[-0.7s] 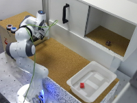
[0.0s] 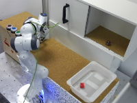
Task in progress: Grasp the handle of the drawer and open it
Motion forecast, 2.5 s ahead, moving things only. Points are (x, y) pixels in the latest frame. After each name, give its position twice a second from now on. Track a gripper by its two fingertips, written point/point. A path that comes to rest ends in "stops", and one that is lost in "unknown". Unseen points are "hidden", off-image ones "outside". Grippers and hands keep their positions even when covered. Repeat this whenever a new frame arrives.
gripper: (43, 39)/(37, 34) (42, 40)/(37, 35) (41, 39)/(37, 35) (40, 38)/(39, 37) stops

